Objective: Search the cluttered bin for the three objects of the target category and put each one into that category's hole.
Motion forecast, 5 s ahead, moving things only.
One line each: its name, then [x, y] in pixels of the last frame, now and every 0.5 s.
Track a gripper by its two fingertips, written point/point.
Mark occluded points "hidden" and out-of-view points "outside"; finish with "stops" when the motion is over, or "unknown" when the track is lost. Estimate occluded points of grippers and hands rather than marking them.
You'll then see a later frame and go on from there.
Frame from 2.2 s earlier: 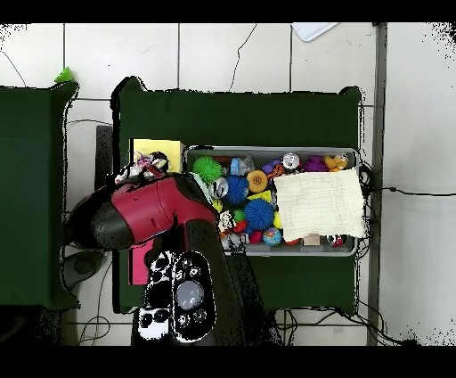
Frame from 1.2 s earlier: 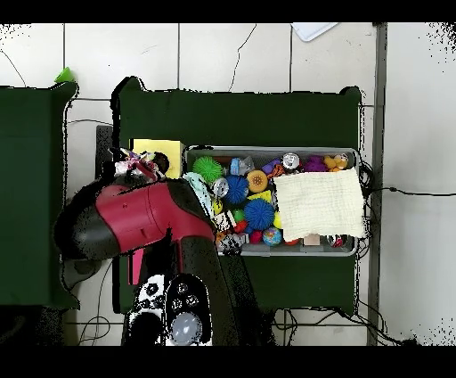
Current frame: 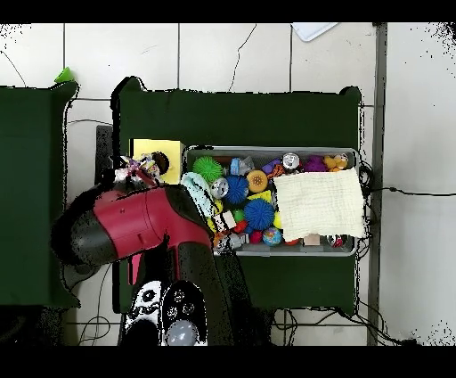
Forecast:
multicolored patterned cloth: [136, 170] [138, 175] [136, 179] [129, 182] [125, 184] [129, 181] [139, 172] [146, 163] [148, 156] [155, 149] [169, 139]
gripper: [144, 178]/[144, 178] [146, 185]/[146, 185] [144, 192]/[144, 192] [137, 196]/[137, 196] [131, 199]/[131, 199] [138, 192]/[138, 192] [154, 178]/[154, 178] [156, 169]/[156, 169] [156, 163]/[156, 163] [165, 157]/[165, 157] [184, 147]/[184, 147]

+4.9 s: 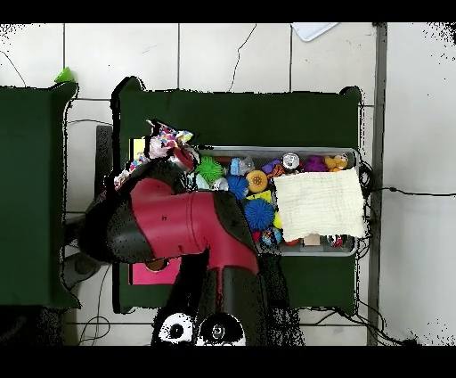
multicolored patterned cloth: [167, 140] [175, 136] [181, 131] [200, 123] [207, 120] [211, 136] [223, 160] [230, 171] [232, 173] stops
blue plastic cup: hidden hidden hidden hidden hidden hidden [1, 183] [25, 173] hidden [106, 175] hidden
gripper: [181, 149]/[181, 149] [186, 145]/[186, 145] [192, 140]/[192, 140] [213, 133]/[213, 133] [218, 131]/[218, 131] [223, 145]/[223, 145] [235, 172]/[235, 172] [227, 185]/[238, 175] [215, 183]/[225, 173] [207, 199]/[218, 189] [194, 210]/[206, 201]

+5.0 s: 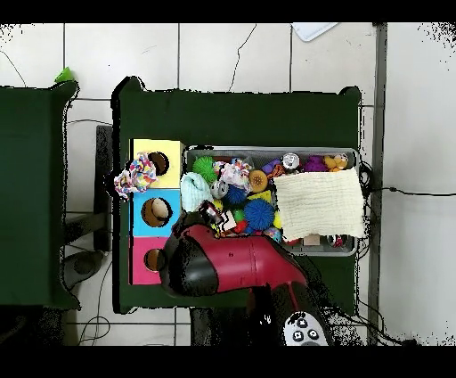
gripper: [194, 210]/[206, 201] [175, 214]/[187, 205] [153, 220]/[165, 210] [143, 222]/[155, 212] [132, 223]/[144, 213] [115, 229]/[127, 219] [107, 236]/[119, 225] [112, 234]/[123, 224] [115, 232]/[127, 222] [111, 227]/[123, 218] [100, 224]/[112, 215]

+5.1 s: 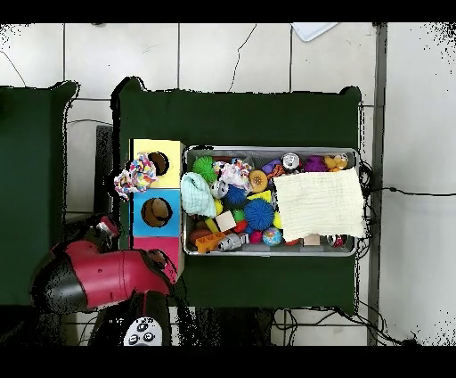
gripper: [96, 221]/[108, 212] [101, 214]/[113, 205] [106, 203]/[118, 193] [109, 196]/[121, 187] [116, 193]/[128, 184] [130, 194]/[141, 186] [140, 192]/[151, 183] [139, 192]/[151, 183] [135, 193]/[146, 185] [132, 190]/[144, 181] [130, 186]/[142, 177]

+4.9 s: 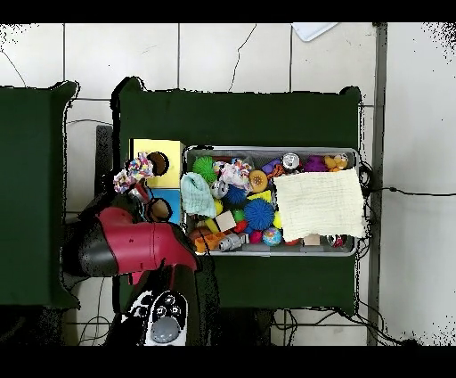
gripper: [131, 187]/[142, 178] [130, 186]/[141, 177] [130, 186]/[141, 177] [124, 188]/[136, 179] [116, 189]/[127, 179] [112, 186]/[123, 176] [107, 183]/[118, 173] [108, 176]/[118, 166] [112, 178]/[123, 168] [118, 179]/[129, 170] [126, 176]/[136, 167]

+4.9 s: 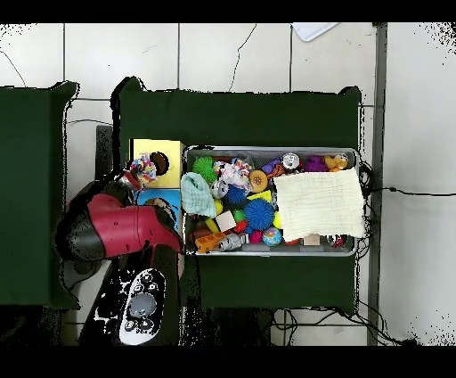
multicolored patterned cloth: [140, 171] [141, 169] [144, 167] [147, 165] [146, 163] [148, 159] [154, 155] [163, 152] [167, 152] [171, 158] [178, 172]
gripper: [125, 177]/[135, 168] [126, 174]/[136, 165] [129, 171]/[138, 162] [133, 166]/[142, 157] [136, 159]/[141, 153] [142, 154]/[142, 154] [153, 148]/[153, 148] [161, 145]/[161, 145] [163, 146]/[163, 146] [170, 153]/[170, 153] [182, 168]/[182, 168]

